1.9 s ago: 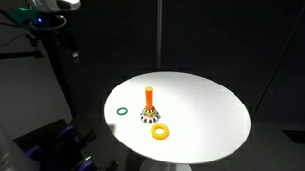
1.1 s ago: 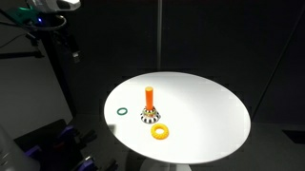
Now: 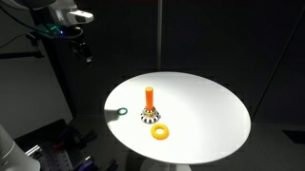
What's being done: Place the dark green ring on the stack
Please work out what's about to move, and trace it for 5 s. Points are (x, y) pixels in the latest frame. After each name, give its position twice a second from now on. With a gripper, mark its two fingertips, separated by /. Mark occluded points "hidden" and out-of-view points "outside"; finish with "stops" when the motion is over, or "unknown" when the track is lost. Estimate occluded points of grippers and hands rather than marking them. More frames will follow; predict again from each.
gripper: (89, 67)/(81, 62) (99, 74)/(91, 69) (107, 83)/(99, 78) (110, 86)/(102, 80) (113, 91)/(105, 85) (119, 99)/(110, 94) (123, 106)/(114, 101) (126, 112)/(117, 106) (126, 113)/(118, 107) stops

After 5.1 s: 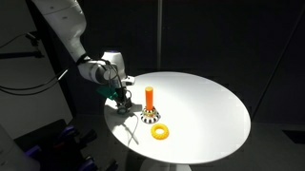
dark green ring: (122, 111) (122, 111) (122, 109) (125, 103) (128, 95) (131, 88) (136, 84) (140, 81) (143, 84) (147, 87) (149, 92)
gripper: (128, 112)/(119, 107) (128, 114)/(119, 108) (127, 112)/(121, 108) (129, 107)/(123, 103) (132, 99)/(126, 96) (138, 89)/(131, 86) (142, 83)/(136, 80) (146, 82)/(140, 79) (149, 86)/(143, 82) (153, 90)/(147, 85) (155, 91)/(149, 87)

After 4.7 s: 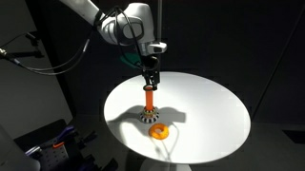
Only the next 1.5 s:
dark green ring: (149, 88) (149, 95) (149, 102) (150, 108)
gripper: (155, 90)/(149, 86) (155, 92)/(149, 88) (155, 94)/(148, 88) (151, 95)/(143, 88)

